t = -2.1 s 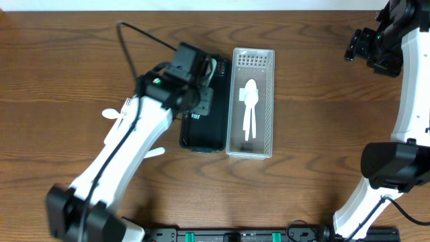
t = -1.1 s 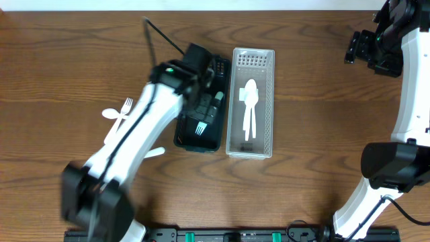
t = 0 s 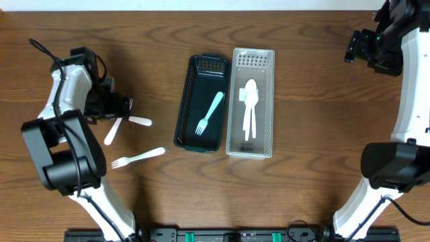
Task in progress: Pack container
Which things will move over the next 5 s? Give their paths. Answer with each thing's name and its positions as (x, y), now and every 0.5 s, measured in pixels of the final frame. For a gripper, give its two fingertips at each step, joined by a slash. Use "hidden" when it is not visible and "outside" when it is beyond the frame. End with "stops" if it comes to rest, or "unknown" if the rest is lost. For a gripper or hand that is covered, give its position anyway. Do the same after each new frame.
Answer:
white plastic fork: (118, 121) (118, 121) (118, 121) (119, 122) (120, 121) (136, 112) (156, 107) (176, 106) (196, 106) (200, 106) (200, 106)
robot's left gripper: (97, 121)/(127, 119) (104, 126)/(130, 129) (112, 124)/(124, 126) (116, 125)/(121, 125) (118, 128)/(121, 129) (128, 121)/(131, 122) (175, 79)/(178, 80) (203, 93)/(205, 94) (197, 101)/(211, 107) (155, 67)/(179, 75) (74, 108)/(93, 78)

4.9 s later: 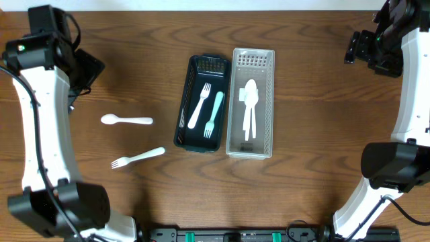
white plastic spoon: (126, 120) (126, 120) (126, 120) (126, 120) (126, 120) (126, 120) (127, 119) (127, 118) (127, 119) (127, 120) (138, 118)
robot's left gripper: (70, 101)/(93, 73) (98, 118)/(108, 90) (110, 123)/(122, 98) (113, 128)/(127, 104) (111, 125)/(125, 100) (114, 125)/(125, 105) (115, 122)/(123, 107) (109, 119)/(116, 104) (107, 119)/(114, 106) (107, 120)/(112, 111) (111, 118)/(116, 110)

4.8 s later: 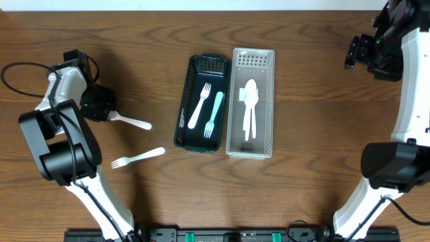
white plastic spoon: (127, 120) (154, 115) (182, 109) (204, 107) (205, 116) stops
robot's left gripper: (109, 119)/(113, 111) (119, 116)/(125, 109) (157, 76)/(167, 74) (201, 87)/(210, 88) (193, 93)/(210, 97) (155, 70)/(180, 74) (80, 137)/(97, 110) (126, 157)/(127, 131) (125, 171)/(124, 145) (125, 168)/(123, 143) (124, 168)/(123, 147)

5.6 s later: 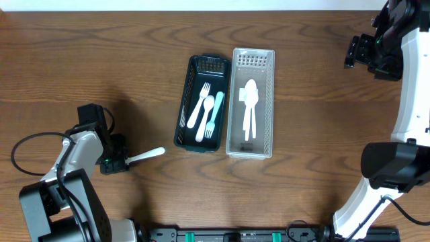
white plastic fork: (138, 157) (138, 157) (138, 157) (138, 157) (134, 143) (157, 136) (180, 130) (203, 123) stops
robot's left gripper: (125, 168)/(124, 150) (125, 168)/(124, 153) (126, 164)/(126, 156) (126, 161)/(126, 155) (120, 143)/(122, 136) (153, 81)/(159, 77) (206, 89)/(212, 90) (200, 103)/(214, 106) (170, 71)/(188, 75) (144, 98)/(145, 98) (178, 112)/(178, 112)

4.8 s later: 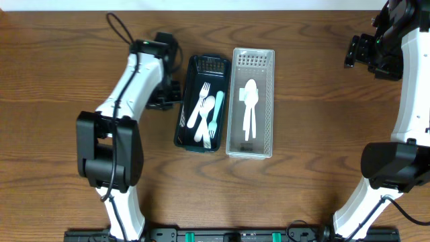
robot's left gripper: (165, 109)/(166, 109) (181, 113)/(181, 113) (179, 115)/(180, 115) (124, 51)/(158, 49) (94, 49)/(130, 46) (94, 65)/(136, 63) (112, 129)/(150, 130) (109, 131)/(148, 131) stops
robot's right gripper: (346, 66)/(375, 75) (346, 66)/(375, 75) (348, 62)/(378, 71) outside outside (349, 52)/(390, 59) (338, 117)/(374, 127) (331, 144)/(366, 153) (331, 143)/(369, 151) (335, 145)/(373, 153) (316, 134)/(353, 135)

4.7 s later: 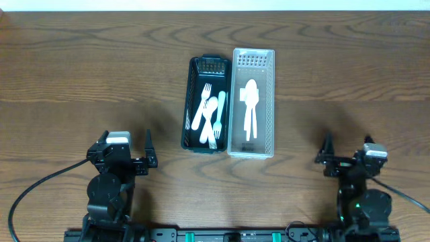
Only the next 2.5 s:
robot's left gripper: (109, 131)/(148, 131) (109, 131)/(148, 131) (109, 131)/(148, 131) (109, 131)/(148, 132) (107, 134)/(146, 134) (119, 136)/(155, 138)
robot's right gripper: (328, 131)/(366, 136) (313, 135)/(350, 134) stops

